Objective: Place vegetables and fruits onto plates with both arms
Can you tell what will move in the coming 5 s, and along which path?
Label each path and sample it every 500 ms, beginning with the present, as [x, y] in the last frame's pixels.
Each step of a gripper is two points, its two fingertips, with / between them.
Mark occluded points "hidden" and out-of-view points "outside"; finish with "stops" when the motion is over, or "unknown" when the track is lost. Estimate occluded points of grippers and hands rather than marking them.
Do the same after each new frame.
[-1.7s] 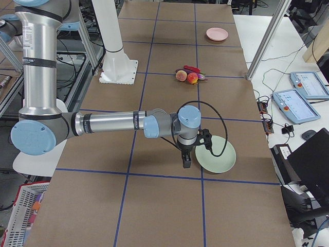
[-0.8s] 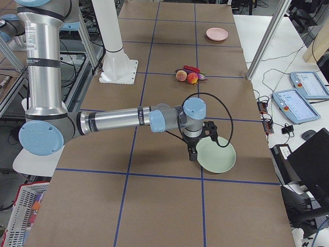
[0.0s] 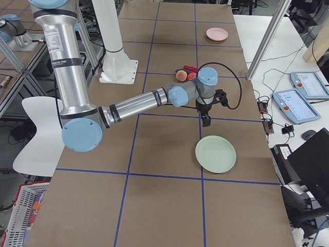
red pomegranate: [192, 78] [192, 78] [192, 78] [192, 78] [192, 78] [192, 79] [195, 80] [200, 83] [206, 107] [212, 132] [215, 148]
robot's right gripper: [199, 108]/[204, 121] [196, 82]/[198, 93] [195, 70]/[195, 79] [195, 68]/[195, 76] [193, 72]/[193, 79] [192, 74]/[192, 81] [192, 75]/[193, 81] [199, 79]/[201, 86] [210, 100]/[215, 108] [216, 135]/[225, 145] [213, 143]/[222, 154]

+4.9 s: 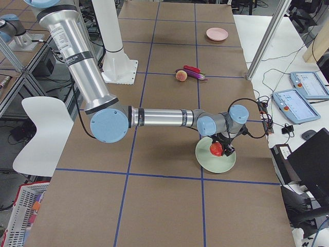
red pomegranate: [216, 149] [211, 146] [206, 143] [205, 144] stops
yellow-pink peach: [181, 76] [181, 76] [181, 76] [181, 76] [181, 76] [181, 76] [182, 76] [183, 77] [203, 84] [220, 109] [224, 136]
robot's right gripper: [214, 143]/[222, 154] [216, 132]/[225, 145] [212, 98]/[217, 110] [195, 73]/[197, 83] [185, 69]/[186, 77] [182, 69]/[182, 77] [181, 70]/[182, 77] [183, 73]/[184, 78] [200, 75]/[203, 82] [219, 100]/[224, 109] [224, 134]/[231, 145]

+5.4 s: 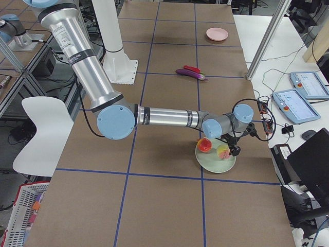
robot's left gripper: outside/[189, 3] outside/[189, 3] outside/[191, 3] [198, 3]/[196, 7] [197, 20]/[195, 24] [194, 39]/[191, 43] [192, 53]/[188, 58] [189, 60]/[186, 65] [181, 66]/[179, 72] [179, 70]/[178, 76] [180, 72]/[179, 75]
robot's right gripper: [223, 140]/[230, 153] [219, 140]/[226, 155] [203, 147]/[206, 165] [184, 149]/[185, 167] stops

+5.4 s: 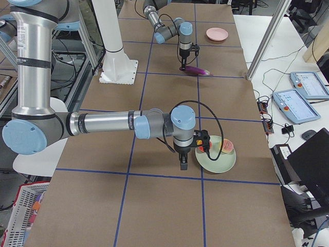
purple eggplant: [195, 70] [205, 56] [214, 42] [223, 27] [223, 30] [222, 32] stops
red chili pepper: hidden hidden hidden [193, 69] [193, 69] [193, 69] [193, 69] [193, 69] [194, 68] [198, 64] [206, 51]
robot's left gripper: [184, 68]/[184, 71] [194, 53]/[194, 56] [211, 32]/[210, 34] [214, 24]/[213, 26] [213, 25]/[209, 29] [214, 26]/[212, 30] [205, 48]/[204, 53] [194, 63]/[192, 70] [191, 67]/[190, 72] [193, 66]/[193, 68] [207, 48]/[206, 50]

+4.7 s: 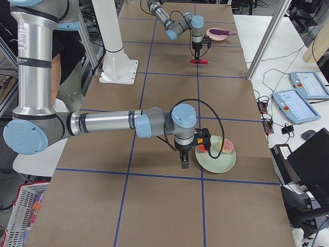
red chili pepper: [199, 62] [210, 44] [217, 32] [216, 33] [215, 35] stops
robot's left gripper: [198, 61]/[197, 63] [212, 40]/[211, 42] [215, 29]/[214, 31] [214, 27]/[211, 32] [214, 20]/[211, 25] [207, 3]/[205, 8] outside outside outside stops

